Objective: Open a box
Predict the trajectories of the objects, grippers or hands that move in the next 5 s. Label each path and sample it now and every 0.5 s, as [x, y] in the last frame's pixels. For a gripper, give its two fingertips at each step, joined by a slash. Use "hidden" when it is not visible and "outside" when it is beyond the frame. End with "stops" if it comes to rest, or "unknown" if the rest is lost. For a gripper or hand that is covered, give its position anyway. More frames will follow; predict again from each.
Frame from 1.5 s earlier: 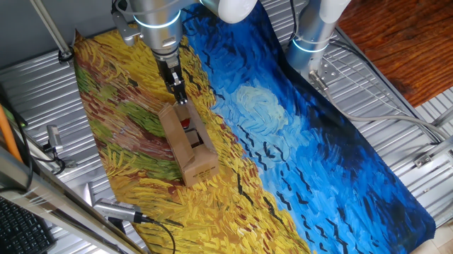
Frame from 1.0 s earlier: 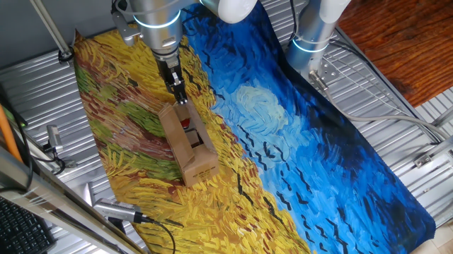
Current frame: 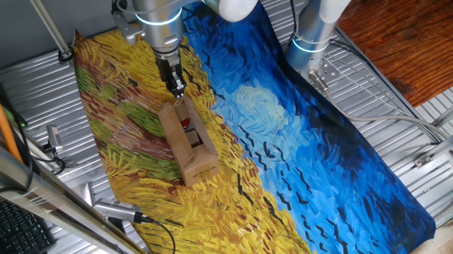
gripper: [177, 99]/[171, 89] [175, 94]/[174, 94] [174, 94]/[174, 94] [174, 94]/[174, 94] [174, 94]/[174, 94] [175, 94]/[175, 94] [175, 94]/[175, 94] [176, 94]/[176, 94] [168, 85]/[168, 85] [162, 82]/[162, 82] [162, 82]/[162, 82]

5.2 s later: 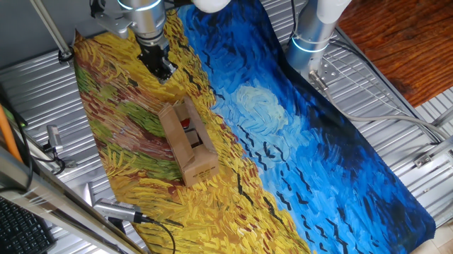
gripper: [162, 82]/[162, 82] [162, 84]/[162, 84] [166, 100]/[166, 100] [175, 107]/[175, 107] [187, 104]/[187, 104] [189, 104]/[189, 104] [190, 103]/[190, 103] [195, 105]/[195, 105] [205, 109]/[205, 109] [203, 116]/[203, 116] [206, 112]/[206, 112]

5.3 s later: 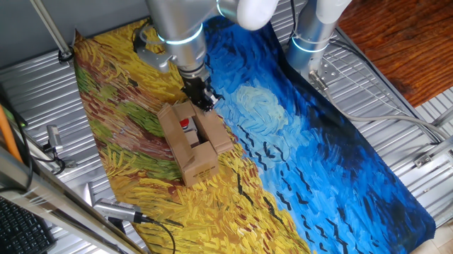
gripper: [206, 113]/[206, 113] [206, 112]/[206, 112] [206, 112]/[206, 112] [205, 113]/[205, 113] [200, 113]/[200, 113] [188, 116]/[188, 116] [178, 121]/[178, 121] [163, 125]/[163, 125] [154, 133]/[154, 133] [155, 138]/[155, 138] [160, 132]/[160, 132]

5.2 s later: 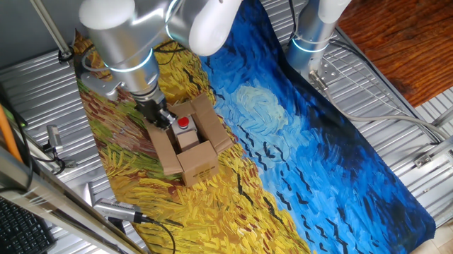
gripper: [163, 130]/[163, 130] [163, 130]/[163, 130] [163, 130]/[163, 130] [168, 128]/[168, 128] [183, 127]/[183, 127] [186, 127]/[186, 127] [183, 117]/[183, 117] [177, 106]/[177, 106] [173, 100]/[173, 100] stops

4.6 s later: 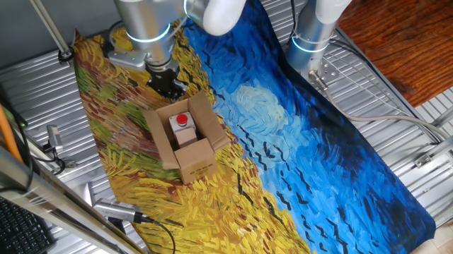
gripper: [172, 102]/[172, 102] [174, 100]/[174, 100] [173, 111]/[173, 111] [174, 110]/[174, 110] [172, 103]/[172, 103] [176, 123]/[176, 123] [184, 136]/[184, 136] [181, 129]/[181, 129] [182, 130]/[182, 130] [187, 142]/[187, 142] [190, 153]/[190, 153]

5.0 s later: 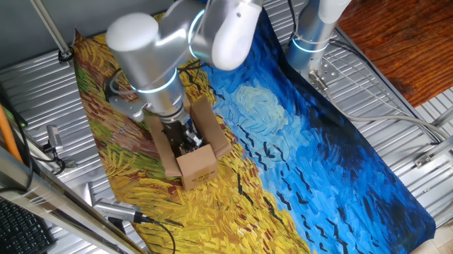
gripper: [190, 153]/[190, 153] [195, 155]/[195, 155] [195, 168]/[195, 168] [198, 173]/[198, 173] [197, 173]/[197, 173] [198, 173]/[198, 173] [198, 173]/[198, 173] [201, 171]/[201, 171] [201, 178]/[201, 178] [201, 178]/[201, 178] [200, 165]/[200, 165]

